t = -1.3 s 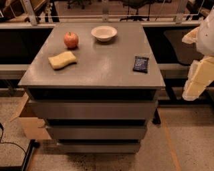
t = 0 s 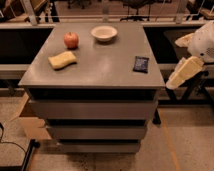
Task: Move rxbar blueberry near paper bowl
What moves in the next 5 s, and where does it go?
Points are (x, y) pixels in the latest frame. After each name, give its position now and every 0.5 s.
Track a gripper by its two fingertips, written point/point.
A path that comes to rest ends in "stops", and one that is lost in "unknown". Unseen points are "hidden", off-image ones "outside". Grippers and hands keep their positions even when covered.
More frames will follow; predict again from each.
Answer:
dark blue snack bar: (141, 64) (141, 64) (141, 64) (141, 64) (141, 64) (141, 64) (141, 64) (141, 64) (140, 65) (143, 62) (144, 61)
robot gripper: (169, 87)/(176, 42) (157, 78)/(164, 43) (150, 73)/(154, 44) (146, 73)/(147, 45) (144, 73)/(143, 46) (144, 74)/(143, 48) (143, 75)/(141, 50) (141, 75)/(138, 54) (138, 70)/(136, 58) (141, 67)/(138, 55) (142, 66)/(139, 53)

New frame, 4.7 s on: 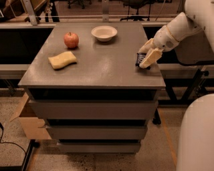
dark blue snack bar: (143, 61) (143, 59) (136, 50) (129, 42) (124, 36) (121, 35) (119, 35) (118, 35) (117, 35) (116, 43) (116, 43)
robot gripper: (141, 66)/(139, 53) (140, 64)/(138, 51) (133, 56)/(132, 42) (126, 47)/(126, 33) (120, 41)/(122, 27) (117, 39)/(121, 25) (115, 39)/(119, 26) (114, 40)/(118, 27) (113, 40)/(117, 27) (113, 47)/(126, 19) (115, 45)/(129, 17)

